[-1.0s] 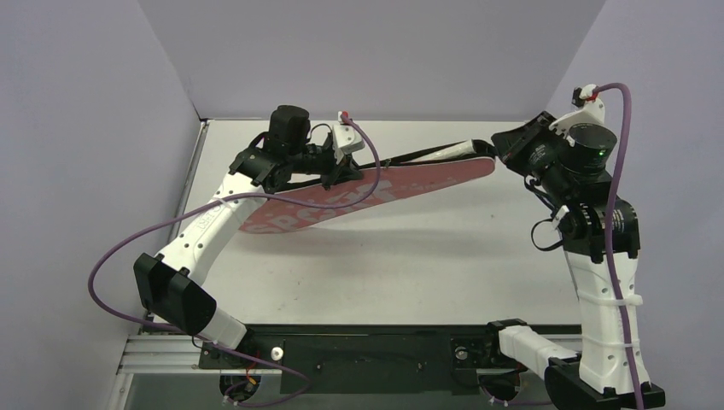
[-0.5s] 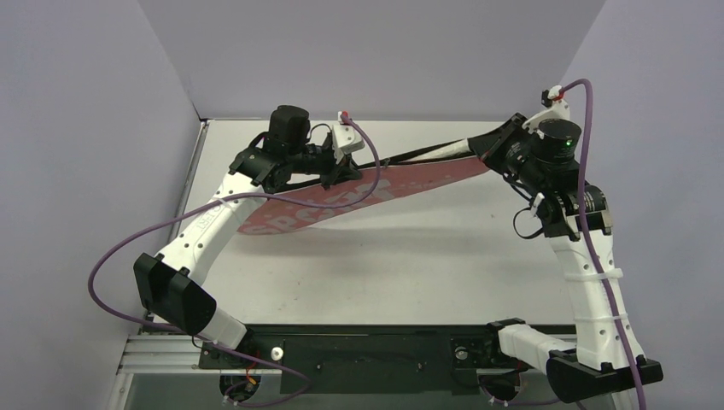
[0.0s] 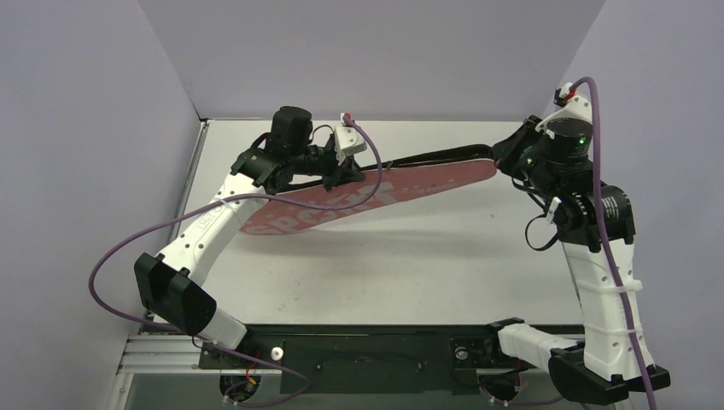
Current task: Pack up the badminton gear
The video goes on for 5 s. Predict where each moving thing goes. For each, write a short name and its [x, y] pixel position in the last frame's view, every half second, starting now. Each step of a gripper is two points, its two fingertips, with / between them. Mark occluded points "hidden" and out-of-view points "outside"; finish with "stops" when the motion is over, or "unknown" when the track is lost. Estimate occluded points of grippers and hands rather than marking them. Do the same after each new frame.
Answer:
pink racket bag: [361, 193] [361, 193] [360, 194] [358, 195] [357, 197] [355, 198] [355, 199] [355, 200] [355, 200] stops
robot's right gripper: [492, 139]/[492, 139] [438, 147]/[450, 149] [401, 172]/[408, 177] [380, 172]/[384, 176] [383, 170]/[386, 172] [386, 171]/[386, 171] [412, 168]/[412, 168] [449, 165]/[449, 165] [474, 163]/[474, 163] [492, 154]/[492, 154] [496, 163]/[496, 163]

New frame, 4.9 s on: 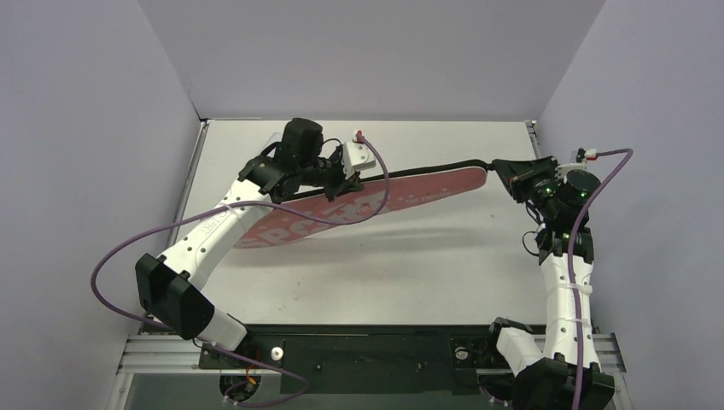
pink racket bag: [354, 204] [360, 218] [371, 213] [371, 209] stops
robot's left gripper: [362, 185]/[363, 187] [387, 199]/[387, 201] [415, 200]/[415, 201] [412, 193]/[412, 195] [394, 154]/[402, 175] [304, 95]/[327, 105] [235, 204]/[259, 196] [237, 214]/[263, 209] [249, 217]/[276, 219] [239, 211]/[268, 209] [239, 211]/[267, 209]
robot's right gripper: [495, 162]/[495, 162] [516, 163]/[525, 175] [522, 181]/[531, 195] [514, 188]/[522, 201] [510, 188]/[519, 203] [491, 180]/[512, 201] [503, 197]/[529, 216] [498, 222]/[528, 236] [493, 221]/[523, 233] [496, 215]/[526, 227] [496, 215]/[526, 228]

